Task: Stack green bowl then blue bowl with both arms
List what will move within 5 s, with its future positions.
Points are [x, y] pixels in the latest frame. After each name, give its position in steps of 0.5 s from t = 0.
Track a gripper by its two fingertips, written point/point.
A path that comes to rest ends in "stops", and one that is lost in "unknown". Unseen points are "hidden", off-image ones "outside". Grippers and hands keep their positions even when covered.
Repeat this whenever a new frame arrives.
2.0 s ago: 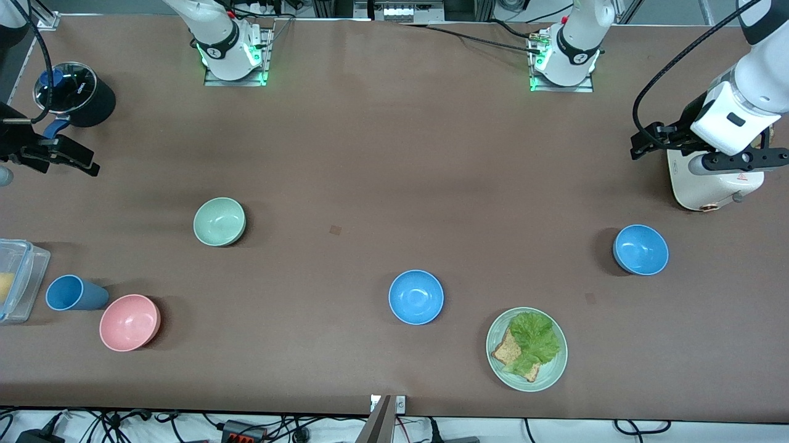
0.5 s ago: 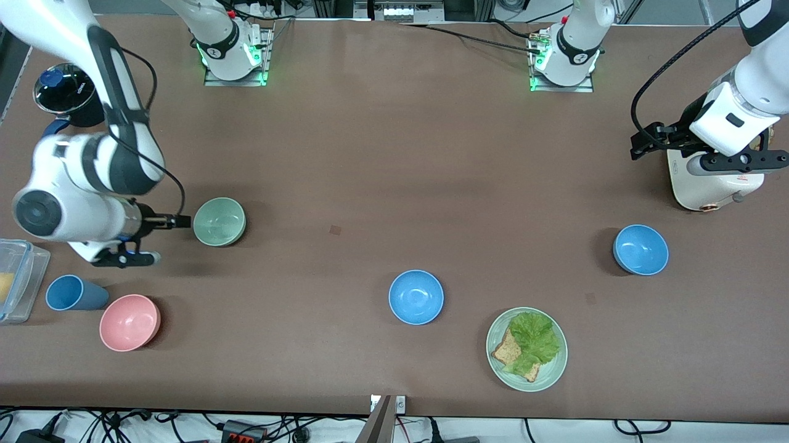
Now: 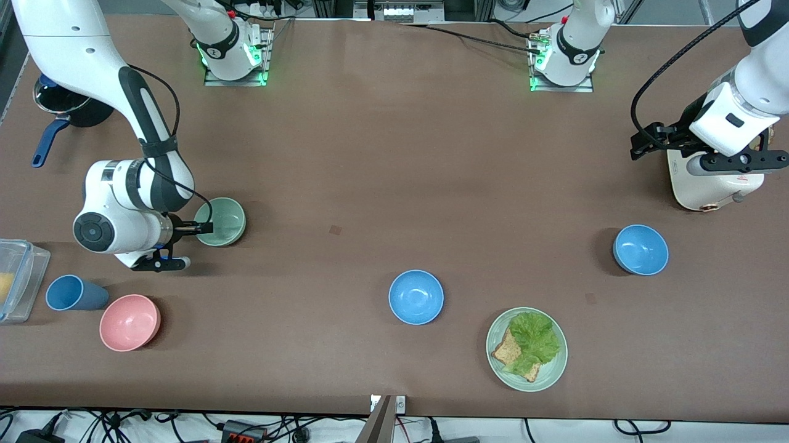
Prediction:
green bowl: [219, 221] [219, 221] [284, 215] [350, 208] [394, 206] [401, 210] stops
robot's left gripper: [633, 156]/[679, 154] [633, 156]/[679, 154] [632, 157]/[678, 155] [631, 157]/[678, 155] [632, 157]/[678, 155] [632, 157]/[678, 155] [631, 157]/[677, 156] [624, 179]/[667, 177] [647, 218]/[687, 215] [654, 234]/[689, 232] [646, 247]/[675, 246]
robot's right gripper: [175, 228]/[207, 227] [192, 225]/[201, 225] [222, 233]/[224, 233] [323, 222]/[325, 221] [371, 205]/[373, 205] [377, 210]/[378, 210] [366, 215]/[386, 216] [267, 226]/[306, 232] [158, 234]/[198, 242] [69, 209]/[114, 214] [32, 193]/[80, 197]

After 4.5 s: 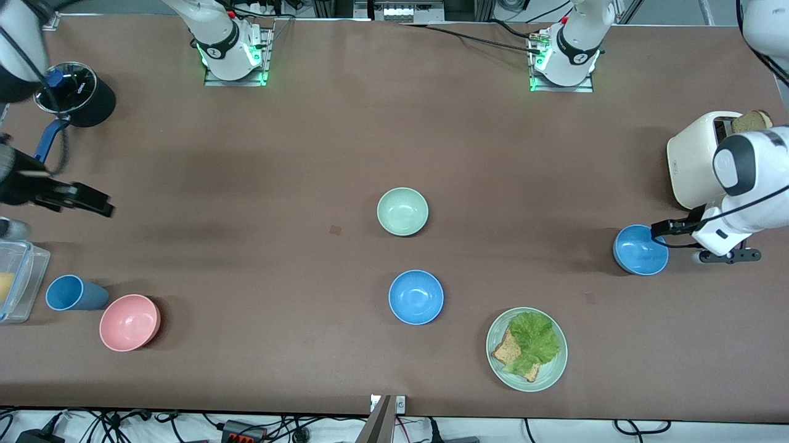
blue bowl: [641, 250] [639, 250] [638, 250] [626, 238] [608, 222] [545, 199] [461, 187] [412, 190] [404, 199] [400, 201] [401, 208]
robot's left gripper: [654, 234]/[688, 232] [646, 247]/[675, 247] [653, 249]/[664, 249] [659, 250]/[661, 250] [641, 234]/[643, 235] [576, 210]/[578, 211] [471, 194]/[472, 194] [435, 199]/[437, 200] [427, 212]/[429, 213] [420, 213]/[421, 214] [422, 218]/[424, 219]
robot's right gripper: [66, 208]/[112, 213] [32, 193]/[81, 196] [44, 175]/[90, 178] [49, 170]/[96, 172] stops

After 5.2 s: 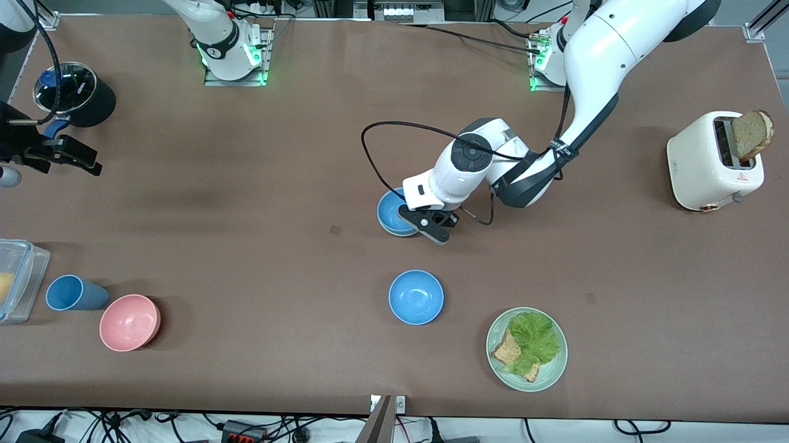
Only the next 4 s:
robot's left gripper: [421, 218]/[426, 221] [428, 226]/[441, 234] [471, 235]/[491, 243] [497, 235]/[534, 251] [528, 228]/[567, 240] [588, 217]/[630, 223] [641, 192]/[687, 193] [645, 178]/[692, 178] [642, 174]/[689, 175]
robot's right gripper: [50, 169]/[97, 171] [50, 169]/[97, 171] [50, 169]/[97, 171] [51, 168]/[98, 170] [51, 167]/[98, 170] [52, 166]/[99, 168] [56, 159]/[102, 161] stops

